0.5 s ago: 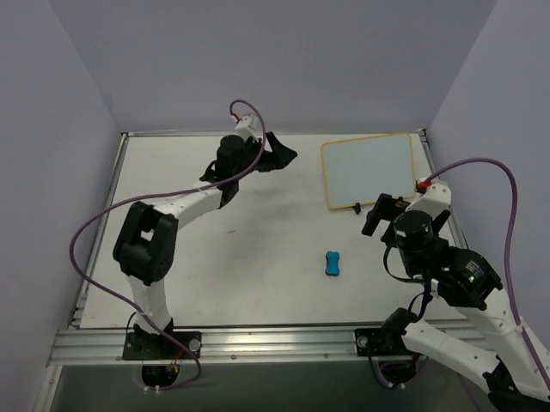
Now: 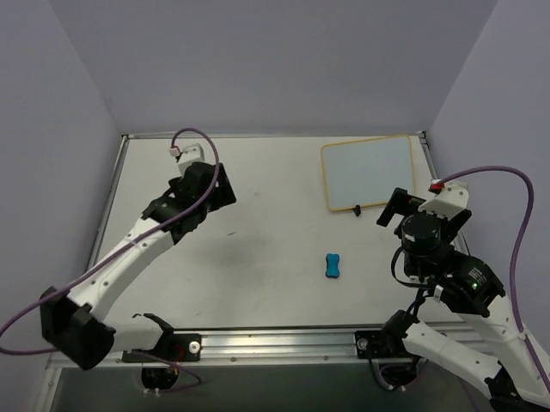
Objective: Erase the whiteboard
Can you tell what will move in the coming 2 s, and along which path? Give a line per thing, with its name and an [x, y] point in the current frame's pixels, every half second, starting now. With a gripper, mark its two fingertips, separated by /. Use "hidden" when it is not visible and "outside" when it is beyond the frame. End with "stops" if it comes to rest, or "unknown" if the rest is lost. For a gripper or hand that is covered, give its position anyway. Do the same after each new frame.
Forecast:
robot's left gripper: [199, 200]/[229, 191] [136, 214]/[173, 209] [121, 221]/[157, 212] stops
robot's right gripper: [391, 201]/[429, 213] [392, 206]/[430, 217] [381, 208]/[419, 215] stops

